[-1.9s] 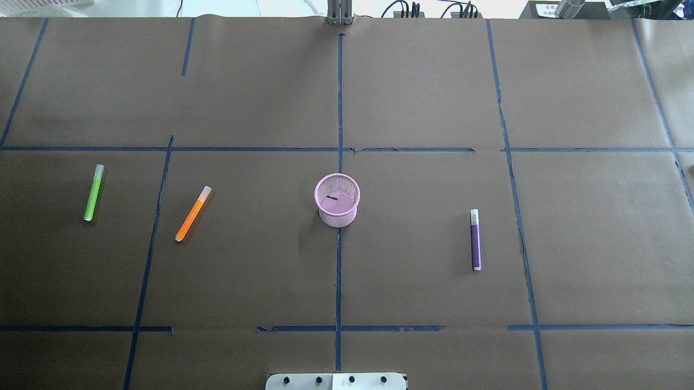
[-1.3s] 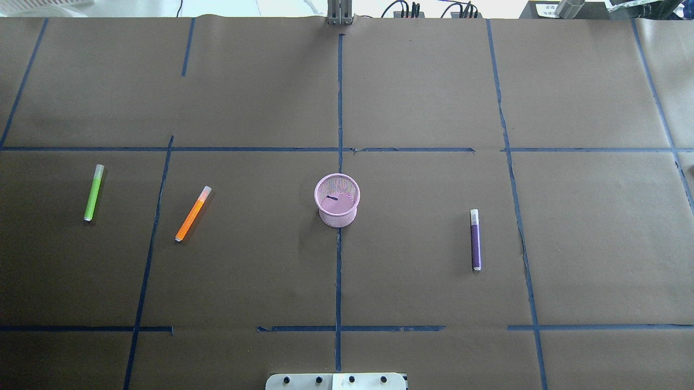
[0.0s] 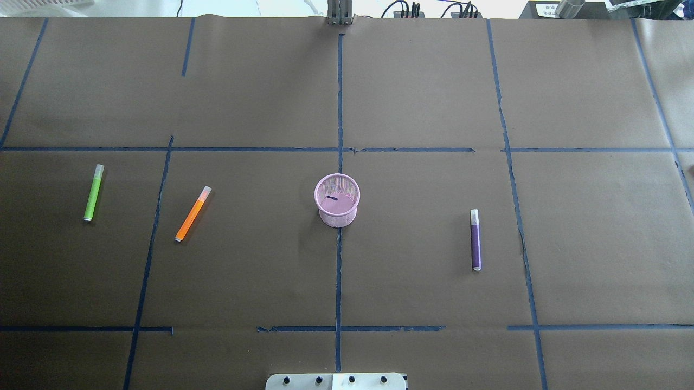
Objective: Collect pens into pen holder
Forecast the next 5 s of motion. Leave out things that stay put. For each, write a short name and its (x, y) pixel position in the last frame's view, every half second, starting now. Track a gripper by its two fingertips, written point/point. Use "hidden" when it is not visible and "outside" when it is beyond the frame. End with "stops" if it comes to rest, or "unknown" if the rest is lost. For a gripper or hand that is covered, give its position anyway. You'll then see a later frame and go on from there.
green pen: (93, 193) (93, 193) (93, 193) (93, 193) (93, 193) (93, 193) (93, 193) (93, 193) (96, 191) (111, 166) (165, 115)
robot's left gripper: outside outside (5, 143)/(40, 153) (53, 150)/(92, 158) (70, 161)/(109, 167) (73, 168)/(110, 173) (78, 172)/(113, 177) (88, 175)/(109, 177) (98, 174)/(104, 175) (116, 148)/(123, 149) (171, 75)/(179, 78)

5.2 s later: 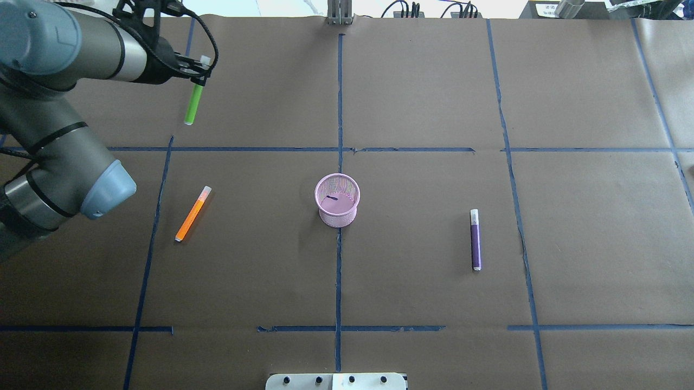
green pen: (196, 90) (286, 117) (325, 140) (333, 155) (341, 170) (339, 178) (334, 189) stops
robot's left gripper: (215, 72)/(222, 75) (297, 95)/(303, 100) (333, 119)/(339, 124) (340, 133)/(346, 137) (343, 150)/(349, 155) (341, 155)/(349, 161) (328, 149)/(358, 173) (326, 126)/(361, 152) (291, 81)/(330, 109) (219, 73)/(259, 97) (182, 86)/(221, 107)

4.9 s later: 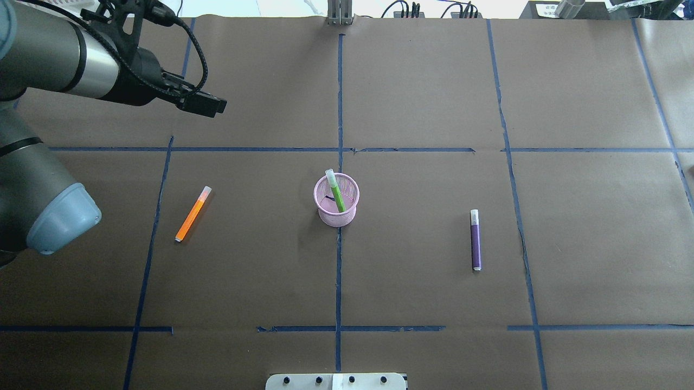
yellow pen: hidden hidden hidden hidden hidden hidden hidden (684, 126) (630, 92) (520, 71) (441, 103)
robot's left gripper: (185, 84)/(224, 106) (178, 87)/(217, 109) (178, 87)/(217, 109) (178, 87)/(217, 109) (176, 90)/(214, 112) (175, 91)/(213, 113) (174, 92)/(213, 114) (166, 113)/(203, 133) (154, 136)/(191, 155) (164, 156)/(199, 175) (172, 165)/(206, 184)
robot's right gripper: outside outside (693, 179)/outside (693, 180)/outside outside outside outside (675, 113)/(681, 112) (613, 61)/(620, 60) (493, 51)/(500, 49) (388, 93)/(395, 91)

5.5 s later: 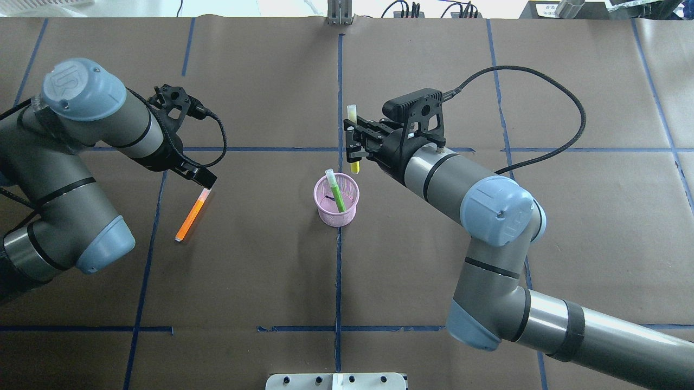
yellow pen: (354, 139) (346, 156) (338, 173) (335, 192) stops
robot's left gripper: (176, 166)/(210, 185) (176, 166)/(210, 185) (176, 167)/(210, 185) (176, 167)/(210, 186) (182, 167)/(216, 186) (188, 175)/(223, 190) (187, 186)/(222, 199) stops
robot's right gripper: (346, 123)/(353, 121) (330, 145)/(338, 142) (330, 158)/(338, 155) (324, 165)/(346, 156) (316, 165)/(356, 150) (330, 159)/(370, 150) (367, 149)/(409, 146) (390, 140)/(434, 140) (394, 135)/(438, 136) stops

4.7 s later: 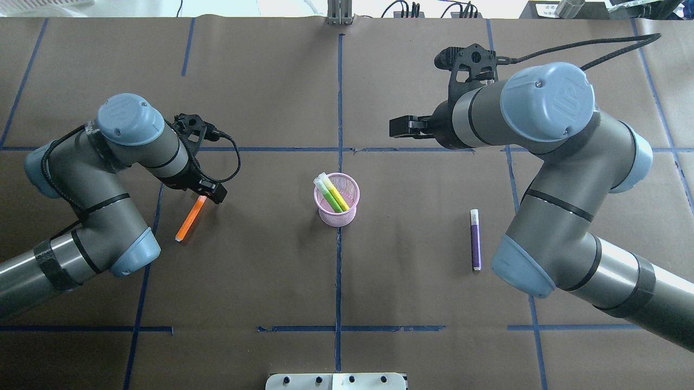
orange pen: (193, 213) (193, 213) (194, 213) (195, 213) (196, 213) (215, 183) (233, 152) (266, 147) (307, 159) (331, 166) (337, 169)
robot's left gripper: (188, 188)/(218, 200) (188, 190)/(217, 202) (192, 193)/(218, 204) (200, 195)/(213, 201) (205, 195)/(211, 197) (210, 179)/(216, 182) (234, 133)/(241, 136) (266, 98)/(272, 103) (306, 135)/(312, 140) (333, 146)/(339, 150) (335, 149)/(341, 153)
robot's right gripper: (397, 132)/(440, 133) (397, 132)/(441, 133) (397, 131)/(441, 133) (397, 131)/(441, 133) (398, 131)/(441, 133) (410, 134)/(453, 137) (445, 148)/(489, 153) (464, 166)/(508, 172) (469, 173)/(513, 178) (467, 178)/(511, 182) (466, 179)/(509, 182)

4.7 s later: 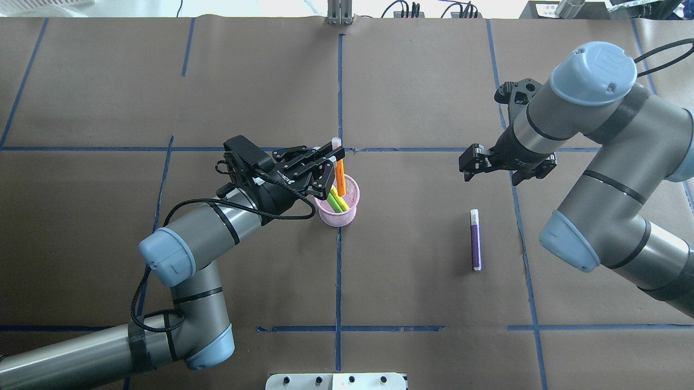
orange pen: (339, 167) (335, 171) (346, 187) stops
purple pen: (475, 239) (475, 239) (475, 239) (475, 239) (475, 239) (475, 239) (475, 239) (475, 239) (475, 239) (463, 229) (451, 216)
robot's left gripper: (337, 147)/(343, 151) (334, 152)/(340, 156) (329, 150)/(347, 161) (322, 135)/(357, 156) (303, 110)/(340, 132) (235, 91)/(267, 112) (208, 87)/(239, 108) (205, 87)/(237, 108) (205, 88)/(236, 110) (199, 90)/(230, 111) (142, 92)/(175, 108)
robot's right gripper: (467, 178)/(510, 182) (466, 179)/(509, 182) (466, 177)/(509, 181) (465, 183)/(508, 186) (455, 201)/(498, 203) (444, 216)/(483, 220) (450, 220)/(489, 224) (456, 219)/(489, 223) (468, 221)/(479, 222) (462, 214)/(470, 215) (430, 170)/(439, 171)

